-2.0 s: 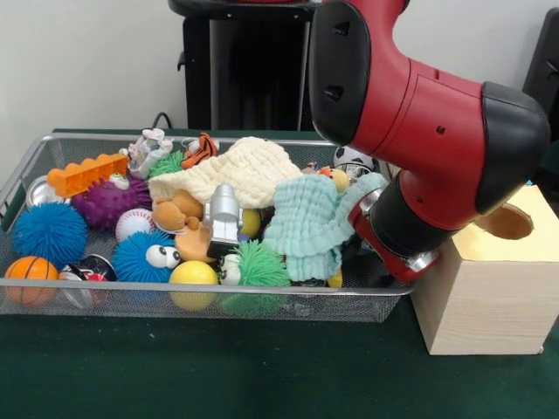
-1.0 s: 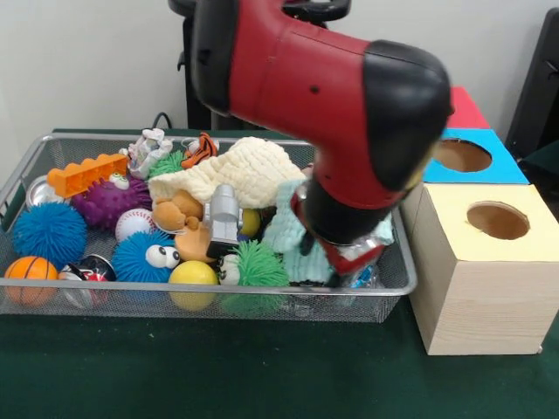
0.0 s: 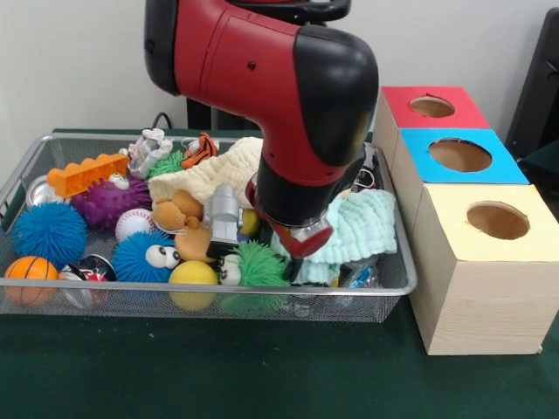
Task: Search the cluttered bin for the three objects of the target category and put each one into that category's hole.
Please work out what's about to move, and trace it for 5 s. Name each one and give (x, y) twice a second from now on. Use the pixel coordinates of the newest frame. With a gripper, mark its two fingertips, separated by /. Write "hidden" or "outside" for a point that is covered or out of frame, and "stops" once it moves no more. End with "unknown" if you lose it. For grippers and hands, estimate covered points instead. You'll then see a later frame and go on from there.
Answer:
light blue cloth: (332, 230) (341, 230) (344, 230) (346, 230) (347, 231) (348, 233) (354, 235) (353, 235) (353, 234) (354, 229) (343, 230)
black two-finger gripper: (264, 245)/(288, 281) (286, 250)/(313, 285) (299, 251)/(329, 284) (310, 256)/(341, 286) (320, 263)/(351, 292) (345, 260)/(381, 289) (360, 262)/(393, 290) (358, 265)/(391, 291) (358, 257)/(394, 285) (349, 211)/(376, 233) (333, 198)/(348, 211)

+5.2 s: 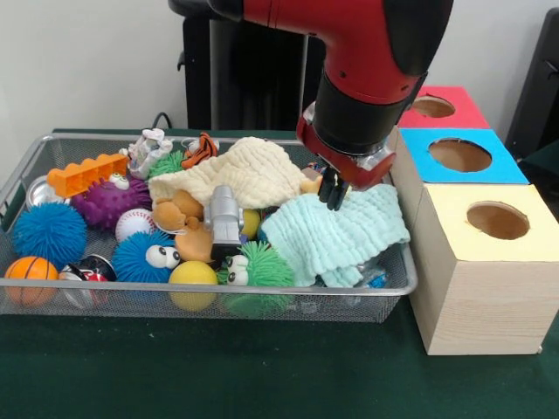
light blue cloth: (335, 232) (335, 232) (335, 232) (337, 233) (343, 235) (345, 235) (346, 237) (347, 238) (299, 217) (218, 184) (99, 162)
black two-finger gripper: (324, 202)/(334, 209) (307, 201)/(326, 219) (285, 207)/(317, 237) (285, 224)/(316, 254) (305, 238)/(338, 265) (309, 240)/(342, 266) (306, 255)/(329, 274) (308, 259)/(322, 271) (252, 210)/(264, 220) (157, 132)/(168, 141) (53, 89)/(68, 100)

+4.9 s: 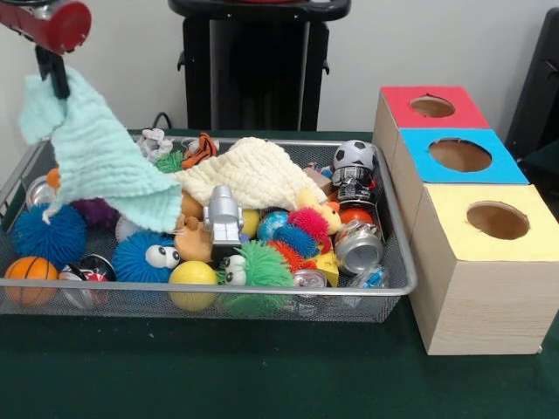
light blue cloth: (98, 157) (105, 181) (96, 192) stops
black two-finger gripper: (52, 90)/(62, 99) (59, 84)/(93, 103) (107, 99)/(145, 114) (167, 117)/(206, 129) (229, 147)/(271, 156) (276, 181)/(324, 190) (312, 228)/(365, 236) (318, 251)/(372, 260) (321, 226)/(374, 235) (367, 203)/(420, 214) (393, 219)/(446, 230)

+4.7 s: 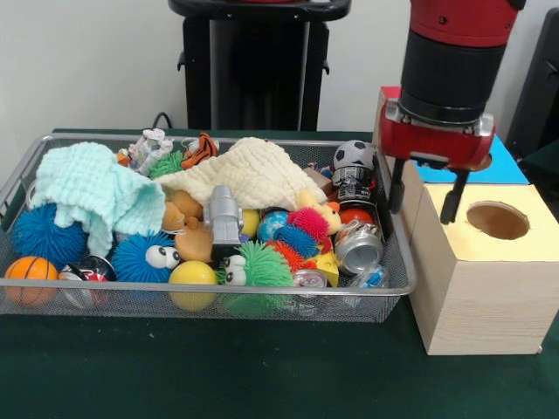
black two-finger gripper: (394, 212)/(446, 223) (393, 223)/(446, 234) (384, 230)/(437, 242) (350, 230)/(401, 244) (310, 234)/(360, 251) (300, 256)/(348, 273) (300, 273)/(345, 291) (300, 273)/(345, 291) (313, 271)/(359, 287) (333, 271)/(379, 285) (347, 272)/(393, 285)

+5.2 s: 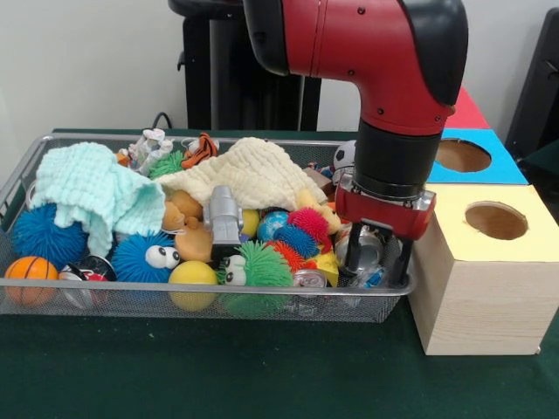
crushed clear plastic bottle: (365, 283) (358, 282) (358, 282) (358, 282) (355, 279) (354, 278) (354, 275) (350, 261) (352, 236) (362, 207) (378, 166)
black two-finger gripper: (350, 271)/(396, 285) (341, 278)/(384, 291) (341, 281)/(385, 293) (338, 287)/(383, 299) (336, 289)/(380, 301) (335, 289)/(378, 301) (331, 287)/(373, 299) (329, 270)/(369, 285) (334, 240)/(374, 259) (342, 213)/(385, 234) (358, 174)/(405, 194)

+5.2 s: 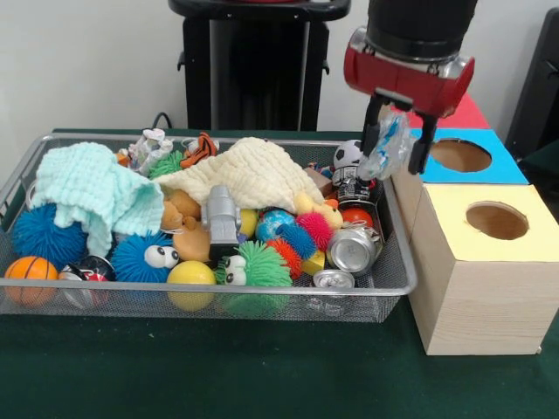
crushed clear plastic bottle: (386, 147) (425, 107) (438, 93) (435, 95) (426, 109) (430, 123) (436, 130) (436, 135) (433, 139) (436, 138) (439, 136)
black two-finger gripper: (367, 155)/(415, 174) (404, 116)/(456, 131) (418, 102)/(468, 117) (416, 104)/(463, 118) (408, 117)/(453, 131) (412, 131)/(456, 144) (418, 138)/(463, 151) (418, 143)/(461, 156) (414, 146)/(456, 159) (419, 145)/(460, 157) (423, 143)/(464, 155)

